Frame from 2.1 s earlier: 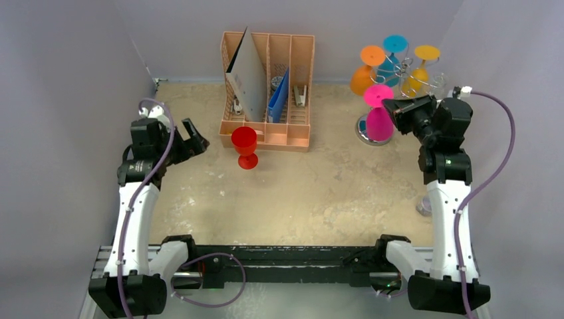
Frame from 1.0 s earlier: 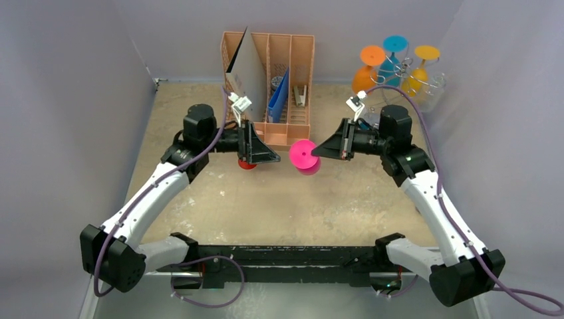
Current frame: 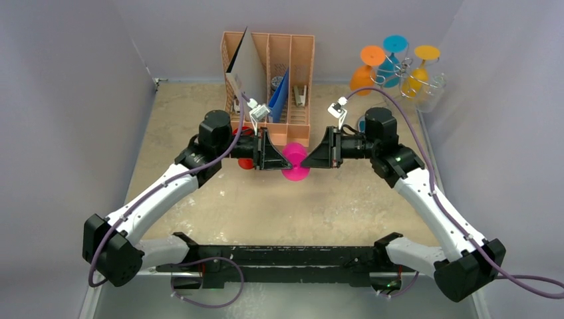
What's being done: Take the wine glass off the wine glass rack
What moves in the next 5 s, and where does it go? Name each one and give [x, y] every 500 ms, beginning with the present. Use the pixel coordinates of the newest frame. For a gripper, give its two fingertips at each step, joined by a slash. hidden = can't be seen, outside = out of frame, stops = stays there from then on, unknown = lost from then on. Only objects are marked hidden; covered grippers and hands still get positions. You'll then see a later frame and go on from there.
pink wine glass: [295, 161] [293, 166] [293, 163] [293, 161] [290, 159] [286, 157] [285, 162] [284, 169] [286, 172] [288, 176] [289, 177]
robot's left gripper: [292, 165]/[292, 165] [289, 166]/[291, 170] [288, 170]/[290, 171] [290, 170]/[291, 170] [289, 172]/[289, 173] [286, 173]/[286, 173] [275, 192]/[275, 193] [271, 202]/[271, 203] [270, 206]/[269, 207] stops
robot's right gripper: [301, 164]/[302, 163] [297, 165]/[297, 165] [298, 161]/[298, 161] [297, 162]/[297, 162] [296, 162]/[298, 161] [296, 160]/[304, 158] [307, 145]/[324, 145] [302, 140]/[320, 138] [289, 147]/[296, 150] [288, 149]/[290, 151] [291, 154]/[292, 155]

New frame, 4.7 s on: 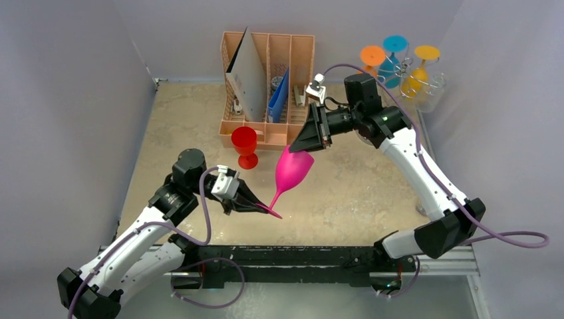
pink wine glass: [288, 177] [289, 176] [291, 176] [292, 174] [293, 173] [298, 169] [311, 164] [306, 159] [289, 154] [276, 150] [272, 147]
robot's left gripper: [269, 209]/[268, 211] [268, 209]/[268, 211] [269, 207]/[269, 208] [270, 203]/[269, 207] [267, 179]/[269, 201] [261, 172]/[266, 199] [229, 147]/[252, 168] [185, 152]/[215, 150] [184, 166]/[211, 159] stops
robot's right gripper: [289, 150]/[291, 152] [291, 154]/[292, 155] [293, 154]/[293, 154] [295, 155]/[295, 155] [298, 156]/[298, 156] [299, 154]/[299, 154] [311, 152]/[311, 152] [300, 160]/[300, 160] [277, 153]/[277, 153] [263, 148]/[263, 148] [259, 145]/[259, 145]

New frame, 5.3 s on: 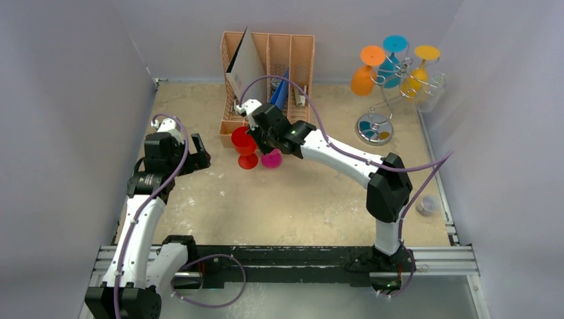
robot's right gripper: [259, 144]/[259, 144] [260, 146]/[261, 145] [263, 144]/[263, 144] [262, 145]/[263, 144] [261, 147]/[262, 146] [260, 148]/[262, 146] [258, 146]/[263, 141] [260, 138]/[274, 126] [319, 138]/[343, 131] [361, 155]/[383, 164] [391, 140]/[406, 158]

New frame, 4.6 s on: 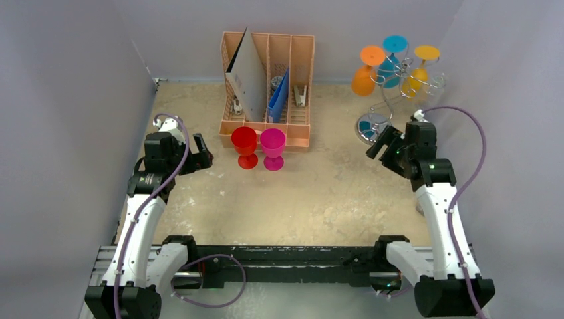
robot's right gripper: [369, 151]/[389, 163] [398, 131]/[414, 150] [420, 95]/[439, 117] [433, 87]/[443, 105] [443, 78]/[449, 92] [443, 78]/[447, 86] [448, 79]/[449, 81] [448, 79]/[448, 79] [444, 79]/[444, 80] [443, 84]/[443, 84] [443, 84]/[443, 85]

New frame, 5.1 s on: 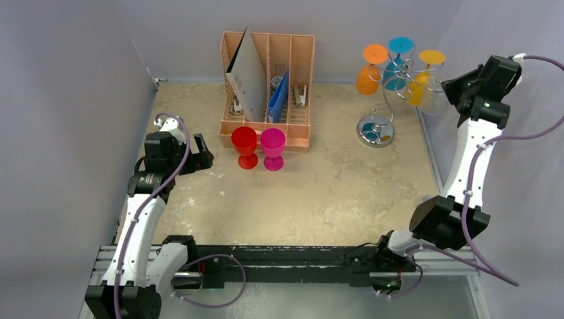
blue wine glass: [397, 65] [396, 64] [396, 64] [396, 65] [398, 66] [399, 66] [401, 68] [403, 69] stops
yellow wine glass: [422, 78] [421, 78] [421, 78] [422, 78] [423, 79] [424, 81] [425, 83] [426, 85] stops

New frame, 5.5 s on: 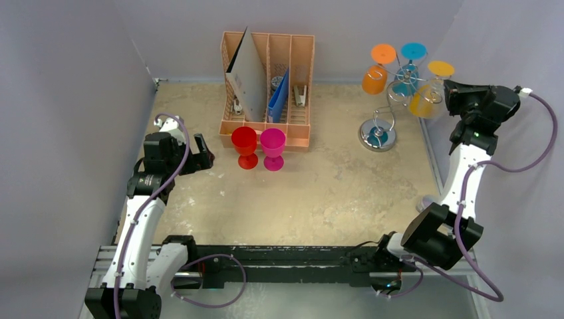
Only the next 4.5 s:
clear wine glass: [430, 99] [439, 106] [437, 118] [422, 127] [407, 136] [381, 146] [355, 154] [333, 160] [323, 161] [313, 162]
robot's left gripper: [187, 161]/[213, 156] [187, 161]/[213, 156] [187, 161]/[213, 156] [187, 161]/[213, 156] [191, 161]/[216, 157] [215, 141]/[233, 143] [251, 151]/[264, 157] [268, 155]/[276, 158] [297, 164]/[301, 166] [306, 167]/[307, 168]
robot's right gripper: [447, 82]/[447, 83] [454, 88]/[454, 89] [451, 100]/[451, 100] [440, 110]/[440, 110] [417, 116]/[418, 116] [385, 131]/[385, 131] [356, 142]/[356, 143] [333, 149]/[334, 149] [315, 158]/[316, 158] [309, 153]/[309, 153]

